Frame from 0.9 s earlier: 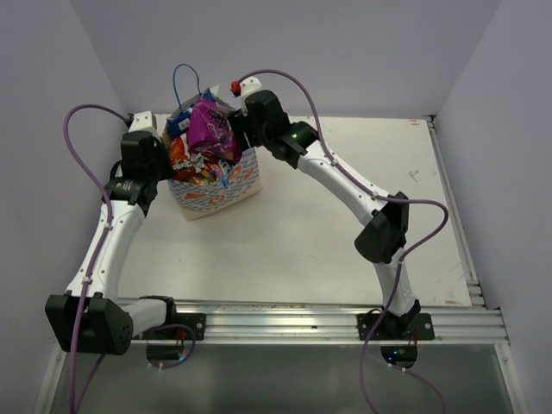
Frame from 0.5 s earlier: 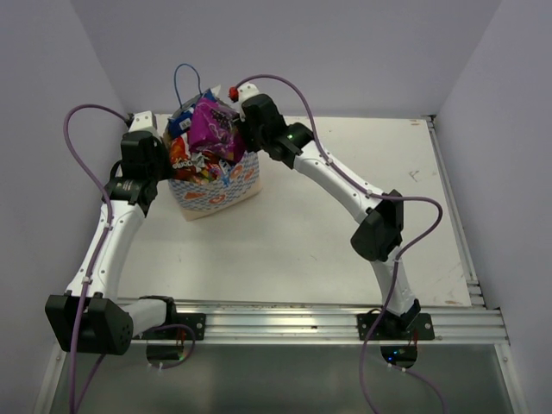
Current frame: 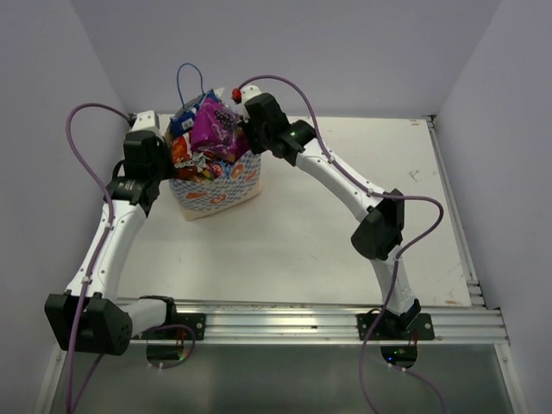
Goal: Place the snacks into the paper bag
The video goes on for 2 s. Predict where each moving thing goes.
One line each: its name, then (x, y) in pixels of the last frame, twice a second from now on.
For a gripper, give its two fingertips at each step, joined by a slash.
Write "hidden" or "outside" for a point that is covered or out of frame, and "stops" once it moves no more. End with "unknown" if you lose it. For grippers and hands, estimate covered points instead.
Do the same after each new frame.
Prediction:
blue checkered paper bag: (214, 162) (224, 179) (258, 197) (277, 207) (281, 213)
purple snack bag: (216, 130) (226, 151) (260, 166) (283, 180) (293, 191)
red Doritos bag: (185, 159) (191, 174) (225, 190) (245, 200) (255, 206)
blue snack packet: (191, 117) (204, 137) (238, 154) (262, 164) (277, 168)
robot's left gripper: (170, 161)/(170, 161) (175, 169)/(175, 169) (210, 186)/(210, 186) (239, 197)/(239, 197) (238, 197)/(247, 197)
robot's right gripper: (253, 141)/(253, 141) (265, 160)/(265, 160) (298, 177)/(299, 176) (326, 201)/(326, 201) (321, 214)/(341, 205)

